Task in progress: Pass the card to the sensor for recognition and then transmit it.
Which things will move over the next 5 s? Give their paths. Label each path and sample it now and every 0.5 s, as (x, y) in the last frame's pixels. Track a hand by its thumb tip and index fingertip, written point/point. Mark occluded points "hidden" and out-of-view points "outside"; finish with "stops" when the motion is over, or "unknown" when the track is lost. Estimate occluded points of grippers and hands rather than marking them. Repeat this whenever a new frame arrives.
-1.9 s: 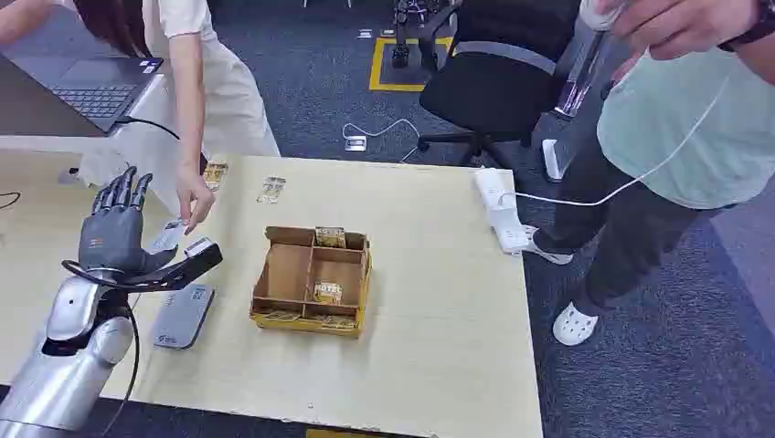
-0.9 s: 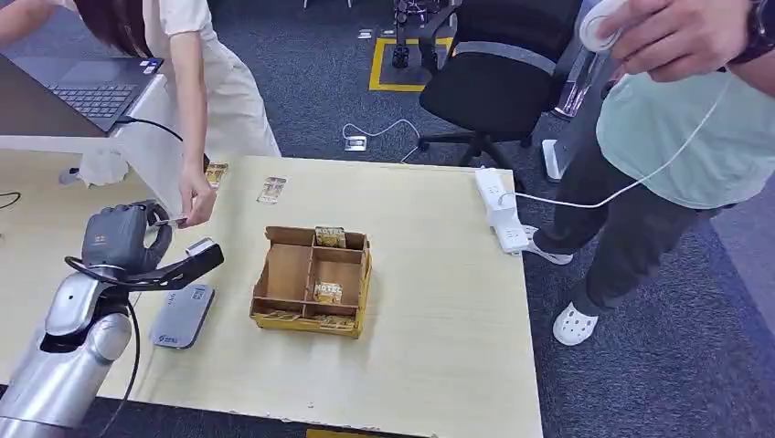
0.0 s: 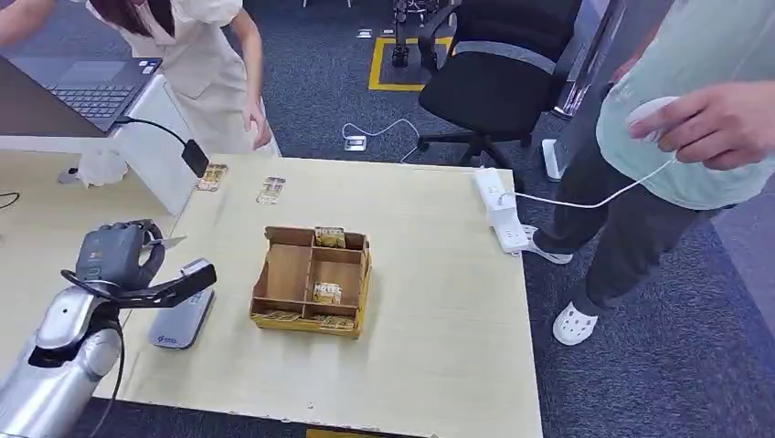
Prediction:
white card: (163, 243) (163, 304) (165, 326) (173, 319) (175, 258) (170, 206) (158, 167) (146, 128) (134, 88) (131, 72) (134, 71)
five-fingered robot hand: (159, 246)/(157, 237) (156, 304)/(157, 295) (161, 324)/(161, 315) (177, 328)/(176, 318) (173, 265)/(170, 255) (165, 211)/(161, 203) (159, 199)/(161, 181) (165, 226)/(177, 184) (172, 254)/(194, 187) (210, 287)/(240, 215) (266, 323)/(301, 260)
human hand (woman in white) on the left: (247, 129)/(256, 148) (231, 137)/(234, 146) (228, 133)/(231, 143) (229, 130)/(231, 138) (227, 114)/(230, 122) (198, 127)/(213, 145) (154, 148)/(182, 177) (149, 113)/(168, 132) (144, 78)/(154, 87) (178, 90)/(186, 98) (234, 130)/(245, 143)
human hand (man in green shirt) on the right: (648, 110)/(630, 131) (651, 127)/(634, 145) (638, 138)/(620, 154) (634, 114)/(613, 127) outside outside outside outside outside outside outside

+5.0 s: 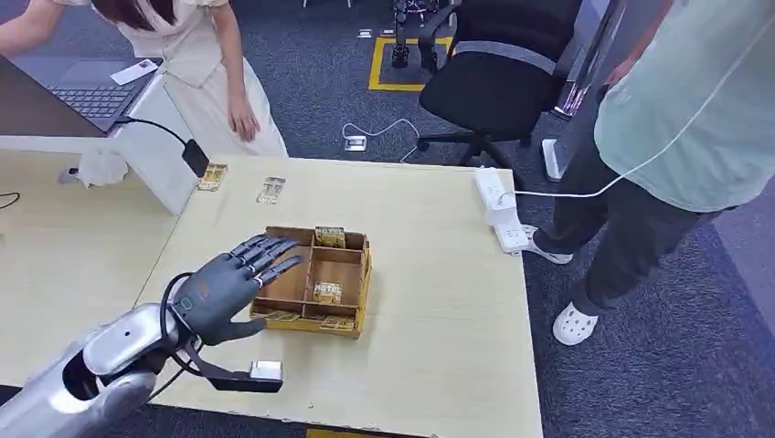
five-fingered robot hand: (265, 322)/(300, 259) (282, 341)/(318, 278) (287, 348)/(321, 285) (270, 352)/(299, 289) (255, 345)/(271, 278) (256, 344)/(269, 274) (264, 347)/(277, 277) (272, 351)/(291, 281) stops
human hand (man in green shirt) on the right: outside (654, 0)/(641, 11) (647, 7)/(631, 25) (634, 26)/(613, 49) (645, 14)/(627, 35) (658, 3)/(644, 15) (677, 0)/(668, 9) (681, 0)/(672, 10) (664, 0)/(651, 12) (656, 2)/(641, 20) (652, 8)/(635, 27)

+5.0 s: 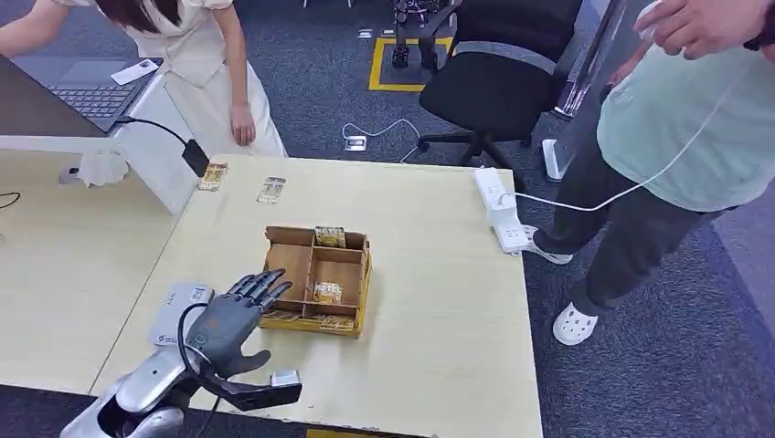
yellow cardboard organizer box: (311, 282) (311, 282) (311, 282) (311, 282) (308, 288) (305, 294) (298, 285) stops
yellow hotel card: (280, 317) (280, 317) (280, 317) (280, 317) (275, 323) (270, 329) (202, 267) (155, 208) (148, 151) (191, 134) (272, 120)
five-fingered robot hand: (270, 353)/(291, 283) (271, 357)/(293, 287) (272, 361)/(293, 290) (275, 361)/(293, 292) (272, 348)/(284, 306) (268, 336)/(274, 320) (201, 267)/(201, 254) (159, 211)/(158, 200) (148, 157)/(145, 148) (168, 174)/(151, 120) (140, 221)/(114, 148)
human hand (woman in white) on the left: (232, 134)/(239, 146) (232, 134)/(239, 146) (232, 134)/(239, 146) (232, 134)/(239, 146) (235, 131)/(239, 143) (238, 128)/(240, 139) (226, 91)/(229, 102) (164, 145)/(201, 174) (154, 148)/(156, 162) (191, 131)/(191, 142) (271, 110)/(275, 127)
human hand (man in green shirt) on the right: (651, 8)/(634, 28) (649, 14)/(631, 34) (645, 21)/(627, 41) (648, 27)/(630, 48) outside outside outside outside outside (636, 0)/(630, 11) (682, 200)/(714, 237)

